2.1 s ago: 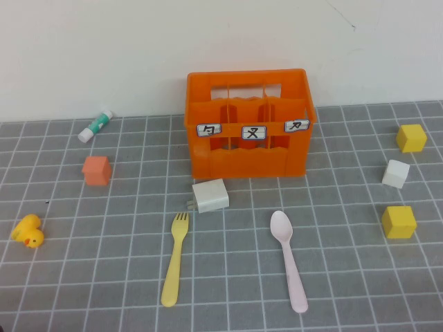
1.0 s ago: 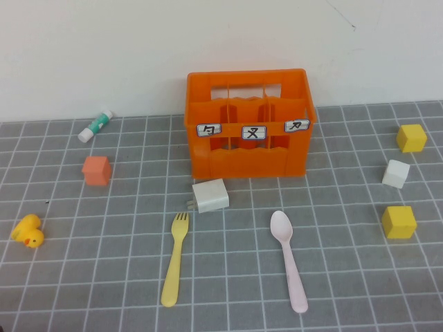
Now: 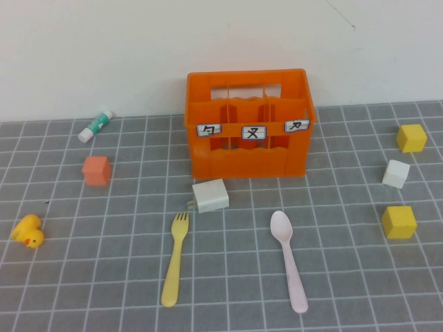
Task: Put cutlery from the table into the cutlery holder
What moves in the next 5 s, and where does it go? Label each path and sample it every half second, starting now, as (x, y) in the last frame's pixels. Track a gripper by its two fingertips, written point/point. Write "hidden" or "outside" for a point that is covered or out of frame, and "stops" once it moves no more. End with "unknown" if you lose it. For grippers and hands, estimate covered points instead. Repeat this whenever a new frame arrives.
yellow plastic fork: (175, 259) (175, 259) (175, 259) (175, 259) (175, 259) (175, 259) (177, 259) (170, 255) (159, 214) (209, 133) (259, 52)
robot's left gripper: outside outside (10, 222)/(10, 222) (141, 251)/(141, 251) (157, 255)/(175, 260) (170, 258)/(192, 263) (178, 263)/(186, 265) (168, 258)/(176, 260) (160, 222)/(168, 224) (212, 79)/(222, 80) (273, 49)/(282, 52)

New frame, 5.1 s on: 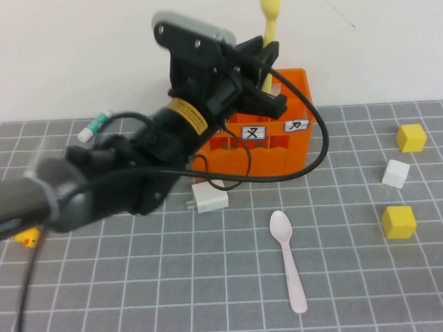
yellow plastic fork: (269, 36) (239, 63) (244, 116) (242, 124) (240, 131) stops
pink plastic spoon: (289, 260) (289, 260) (289, 260) (289, 260) (289, 260) (289, 260) (289, 260) (288, 259) (290, 257) (302, 249) (305, 247)
robot's left gripper: (273, 53)/(282, 55) (249, 79)/(257, 80) (253, 90)/(272, 94) (226, 73)/(227, 74) (92, 105)/(92, 105) (18, 281)/(18, 281) (4, 305)/(4, 305) (10, 301)/(10, 301) stops
robot's right gripper: outside outside outside outside outside (378, 290)/(378, 290) (305, 243)/(305, 243) (274, 255)/(292, 243) (279, 254)/(290, 245) (294, 254)/(299, 245) (296, 250)/(299, 244)

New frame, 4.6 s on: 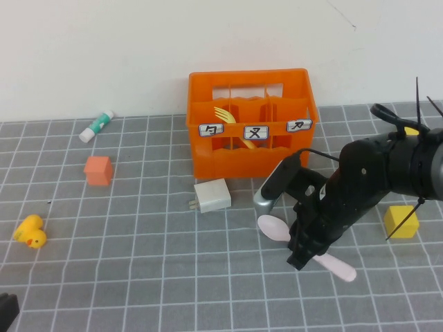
pink plastic spoon: (305, 248) (305, 246) (259, 172) (205, 63) (177, 62) (196, 101) (207, 118) stops
robot's left gripper: (11, 302)/(11, 302) (11, 302)/(11, 302) (9, 301)/(9, 301) (8, 301)/(8, 301) (6, 299)/(6, 299) (6, 299)/(6, 299) (6, 300)/(6, 300) (12, 292)/(12, 292) (14, 289)/(14, 289) (15, 296)/(15, 296) (29, 292)/(29, 292)
robot's right gripper: (296, 252)/(301, 244) (294, 248)/(298, 243) (250, 173)/(255, 168) (202, 42)/(208, 36) (171, 64)/(175, 58) (163, 84)/(168, 77) (165, 61)/(179, 43) outside outside outside outside

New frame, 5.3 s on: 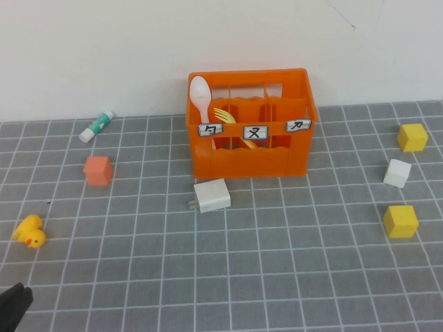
robot's left gripper: (27, 290)/(27, 290) (27, 295)/(27, 295) (3, 304)/(3, 304) outside outside stops

